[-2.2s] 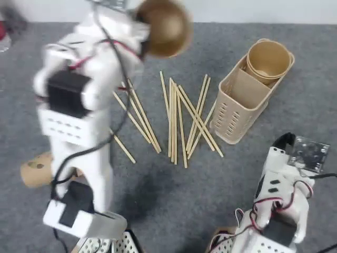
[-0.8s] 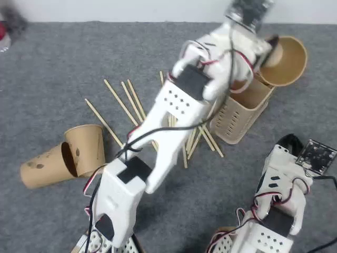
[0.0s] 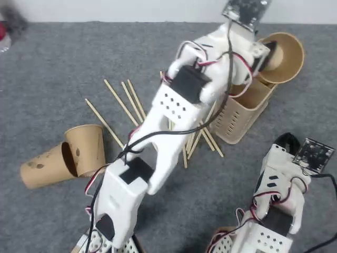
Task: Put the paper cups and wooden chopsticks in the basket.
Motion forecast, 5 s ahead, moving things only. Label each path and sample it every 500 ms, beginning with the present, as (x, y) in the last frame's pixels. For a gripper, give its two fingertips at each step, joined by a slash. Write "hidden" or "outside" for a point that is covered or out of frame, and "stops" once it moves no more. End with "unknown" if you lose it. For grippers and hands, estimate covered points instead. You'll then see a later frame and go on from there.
brown paper cup: (277, 58) (275, 59) (270, 61) (270, 61) (270, 61) (270, 61) (270, 61) (270, 61) (270, 61) (270, 61) hidden
brown paper cup: (86, 150) (86, 150) (86, 150) (86, 150) (86, 150) (86, 150) (86, 150) (70, 147) (86, 93) (152, 34) (200, 29)
stained brown paper cup: (50, 166) (50, 166) (50, 166) (50, 166) (50, 166) (50, 166) (50, 166) (32, 165) stops
left gripper: (275, 42)/(263, 41) (269, 39)/(253, 35) (231, 24)/(210, 19) (123, 42)/(102, 37) (77, 109)/(58, 106) (91, 128)/(70, 123) (99, 142)/(78, 135) (87, 145)/(77, 139) (86, 103)/(87, 95) (153, 45)/(158, 40) (201, 38)/(207, 37)
right gripper: (287, 133)/(291, 134) (284, 133)/(287, 134) (279, 133)/(283, 134) (279, 133)/(283, 134) (278, 133)/(282, 134) (275, 133)/(278, 134) (273, 133)/(276, 134) (273, 133)/(276, 134) (268, 132)/(272, 133) (274, 133)/(278, 134) (277, 132)/(280, 133)

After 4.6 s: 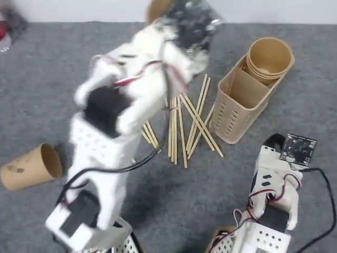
brown paper cup: (167, 22) (209, 30) (250, 38) (274, 45) (272, 50) (271, 55) stops
stained brown paper cup: (32, 168) (32, 168) (32, 168) (32, 168) (32, 168) (32, 168) (32, 168) (32, 168) (31, 168) (27, 168) (39, 164)
left gripper: (170, 33)/(175, 30) (209, 40)/(215, 39) (249, 46)/(254, 49) (240, 59)/(242, 62) (160, 81)/(151, 82) (79, 103)/(60, 102) (47, 130)/(25, 128) (48, 159)/(28, 158) (44, 169)/(26, 169) (34, 166)/(25, 165) (40, 159)/(33, 158)

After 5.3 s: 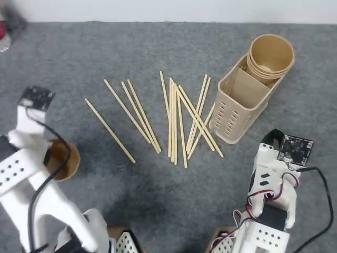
stained brown paper cup: (54, 161) (120, 95) (230, 40) (257, 35) (264, 41) (270, 46) (271, 50) (268, 55) (270, 55) stops
left gripper: (50, 154)/(42, 152) (107, 86)/(100, 84) (209, 22)/(201, 22) (242, 19)/(230, 18) (258, 31)/(241, 28) (272, 39)/(250, 34) (267, 39)/(248, 35) (258, 46)/(244, 45) (183, 32)/(165, 31) (88, 16)/(66, 15) (96, 97)/(75, 98)
right gripper: (274, 129)/(278, 130) (276, 130)/(280, 130) (277, 130)/(281, 131) (278, 130)/(281, 130) (278, 129)/(282, 130) (277, 129)/(281, 130) (275, 129)/(279, 129) (274, 129)/(278, 129) (271, 129)/(275, 130) (266, 129)/(272, 130) (260, 130)/(275, 131)

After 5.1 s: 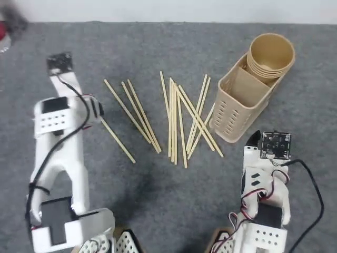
wooden chopstick: (110, 131) (110, 131) (110, 131) (143, 73) (190, 18) (251, 27) (254, 56) (258, 86) (259, 93) stops
left gripper: (100, 112)/(79, 113) (112, 125)/(94, 131) (110, 124)/(104, 126) (145, 72)/(139, 72) (193, 19)/(185, 18) (253, 29)/(246, 28) (198, 48)/(183, 48) (143, 67)/(120, 68) (115, 104)/(94, 108) (105, 130)/(86, 135) (106, 129)/(87, 134)
right gripper: (259, 130)/(275, 131) (259, 130)/(275, 131) (259, 130)/(275, 131) (259, 130)/(275, 131) (259, 130)/(275, 131) (259, 130)/(275, 130) (258, 131)/(274, 131) (258, 133)/(274, 132) (227, 132)/(243, 128) (193, 125)/(209, 117) (182, 114)/(198, 107)

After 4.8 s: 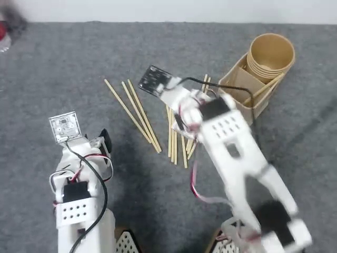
wooden chopstick: (193, 115) (193, 115) (191, 110) (190, 104) (189, 99) hidden (254, 45) (254, 45) (252, 57) (242, 77) (240, 82)
wooden chopstick: hidden (201, 121) (200, 118) (199, 115) (198, 112) hidden (254, 54) (254, 52) (252, 62) (244, 79) (242, 82)
wooden chopstick: (182, 128) (182, 128) (180, 127) (178, 127) (177, 127) (175, 126) stops
wooden chopstick: (170, 118) (170, 118) (168, 118) (166, 118) (163, 118) (159, 118) stops
wooden chopstick: (173, 122) (173, 122) (171, 122) (169, 121) (166, 120) (164, 119) stops
wooden chopstick: (175, 124) (175, 124) (173, 124) (171, 124) (169, 123) stops
right gripper: (180, 115)/(197, 107) (184, 113)/(199, 107) (185, 108)/(196, 103) (185, 103)/(192, 99) (186, 90)/(191, 87) (197, 47)/(203, 44) (251, 25)/(259, 25) (250, 29)/(260, 28) (247, 48)/(259, 47) (222, 64)/(243, 61) (196, 86)/(216, 81)

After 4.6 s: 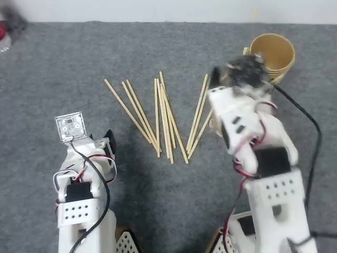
wooden chopstick: (174, 125) (174, 125) (174, 125) (175, 125) (176, 125) (180, 124) (185, 117) (188, 74) (219, 36) (257, 22) (244, 37)
wooden chopstick: (163, 119) (163, 118) (163, 118) (163, 116) (163, 116) (164, 116) (158, 116) stops
wooden chopstick: (205, 123) (205, 123) (205, 123) (207, 122) (209, 121) (209, 119) (208, 115) stops
right gripper: (216, 67)/(240, 63) (191, 90)/(210, 85) (166, 114)/(180, 107) (166, 112)/(179, 106) (166, 112)/(176, 107) (171, 109)/(177, 106) (173, 104)/(178, 101) (180, 67)/(185, 64) (214, 26)/(221, 24) (252, 5)/(260, 4) (239, 23)/(247, 22)

